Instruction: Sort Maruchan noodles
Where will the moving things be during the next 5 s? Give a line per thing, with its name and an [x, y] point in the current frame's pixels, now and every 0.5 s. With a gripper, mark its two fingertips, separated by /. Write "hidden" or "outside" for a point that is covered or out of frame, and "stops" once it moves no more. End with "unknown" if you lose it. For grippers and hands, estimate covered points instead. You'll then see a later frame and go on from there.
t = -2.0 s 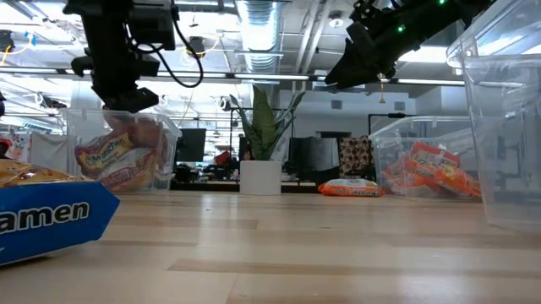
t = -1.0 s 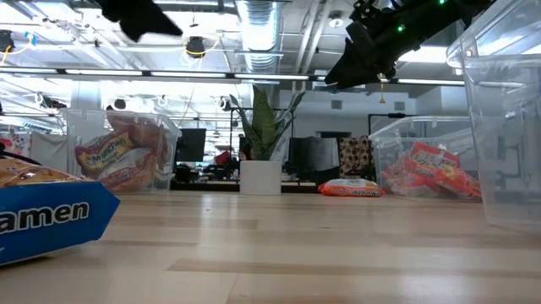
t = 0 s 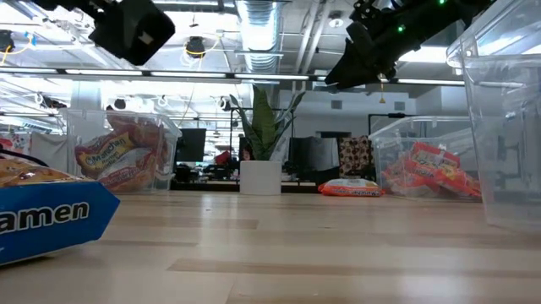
blue ramen packet: [44, 210] [44, 210] [55, 208] [66, 206] [78, 204] [116, 139] [169, 196] [169, 196] [169, 196] [163, 196] [148, 195]
robot's left gripper: [133, 47]/outside [105, 93]/outside [27, 132]/outside [78, 181]/outside [83, 171]/[82, 171] [158, 31]/[158, 31] [180, 39]/[180, 39] outside outside outside outside
robot's right gripper: [325, 82]/[337, 88] [327, 77]/[336, 85] [328, 80]/[337, 87] [329, 79]/[337, 86] [329, 79]/[337, 87] [329, 79]/[337, 87] [323, 70]/[326, 85] [284, 130]/[272, 144] [240, 176]/[231, 179] [242, 187]/[232, 188] [225, 206]/[222, 204]

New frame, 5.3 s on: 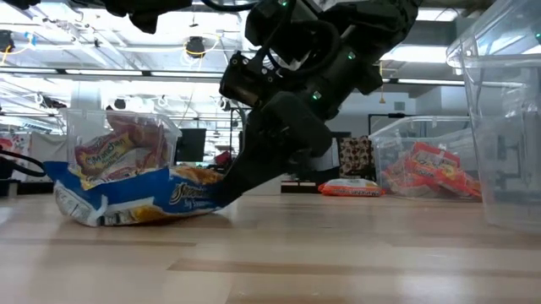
blue ramen packet: [139, 195] [215, 138] hidden hidden hidden hidden hidden hidden hidden hidden hidden
robot's left gripper: outside outside outside [185, 10]/[185, 10] [153, 87]/[153, 87] [129, 117]/[129, 117] stops
robot's right gripper: [218, 201]/[218, 200] [261, 152]/[261, 152] outside outside outside outside outside outside outside [464, 32]/[461, 35] [431, 81]/[429, 81]

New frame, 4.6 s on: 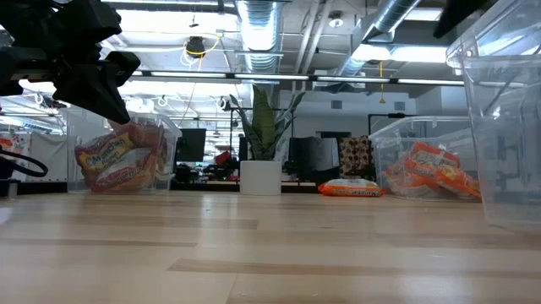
robot's left gripper: [130, 117]/[130, 117] [133, 116]/[133, 116] [136, 114]/[136, 114] [140, 103]/[140, 103] [155, 84]/[155, 84] outside [25, 10]/[25, 10] outside outside outside outside
robot's right gripper: [447, 35]/[444, 37] [435, 104]/[432, 104] [360, 71]/[358, 72] [327, 56]/[327, 57] [330, 54]/[329, 55] [332, 59]/[331, 60] [332, 59]/[331, 60] [333, 63]/[332, 64] [331, 68]/[330, 69] [332, 72]/[332, 73] [333, 72]/[332, 73]

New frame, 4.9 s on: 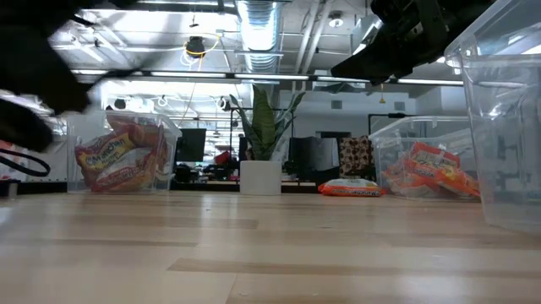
blue ramen packet: hidden [206, 191] [208, 190] [210, 190] [210, 190] [219, 190] [231, 189] [249, 147] [263, 176] [265, 188] [265, 189]
robot's left gripper: outside [212, 166]/[212, 166] [231, 96]/[231, 96] [198, 76]/[198, 75] [208, 132]/[195, 125] [218, 174]/[193, 181] [216, 191]/[213, 192] [243, 125]/[243, 125] [270, 73]/[270, 73] [270, 59]/[270, 59] [234, 10]/[234, 10]
robot's right gripper: [333, 72]/[332, 73] [333, 73]/[332, 74] [335, 78]/[335, 79] [334, 75]/[334, 76] [336, 78]/[335, 79] [339, 87]/[339, 87] [340, 88]/[339, 89] [340, 87]/[339, 88] [339, 85]/[338, 86] [331, 78]/[331, 87] [298, 137]/[301, 149]

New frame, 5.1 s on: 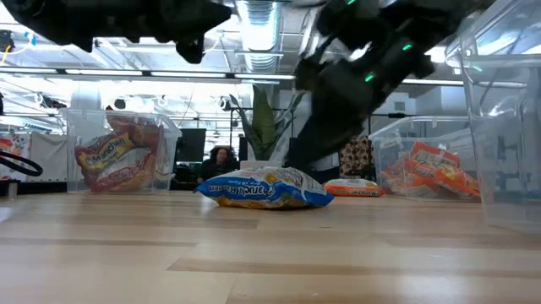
blue ramen packet: [265, 189] [243, 185] [284, 142] [357, 113] [416, 110] [431, 138] [429, 158] stops
green plant in white pot: [262, 149] [262, 149] [262, 149] [262, 149] [262, 149] [262, 149] [262, 149] [262, 149] [262, 149] [260, 148] [240, 148]
robot's left gripper: [230, 12]/[230, 12] [230, 4]/[230, 4] outside outside outside outside outside stops
robot's right gripper: [291, 154]/[294, 163] [286, 211]/[290, 208] [309, 172]/[309, 172] [364, 66]/[364, 66] [423, 96]/[424, 96] [415, 103]/[429, 101] [347, 102]/[363, 102] [343, 159]/[344, 158] [348, 175]/[349, 175] [343, 187]/[344, 186] [344, 191]/[344, 190]

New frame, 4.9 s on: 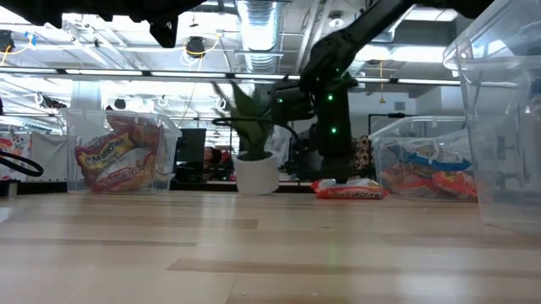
orange ramen packet: [350, 189] [348, 190] [365, 193] [365, 194] [364, 196] [370, 191] [386, 157] [411, 103] [435, 49] [436, 26] [423, 32]
green plant in white pot: [254, 145] [188, 160] [169, 159] [161, 159] [153, 160] stops
robot's left gripper: outside outside outside outside outside outside [207, 1]/[207, 1] [208, 5]/[208, 5] [208, 6]/[208, 6] stops
robot's right gripper: [344, 190]/[344, 190] [343, 193]/[343, 193] [363, 198]/[363, 198] [348, 148]/[346, 148] [337, 177]/[325, 175] [343, 221]/[332, 210] [350, 141]/[350, 141] outside [418, 5]/[417, 5] [411, 10]/[411, 10] [395, 16]/[394, 16]

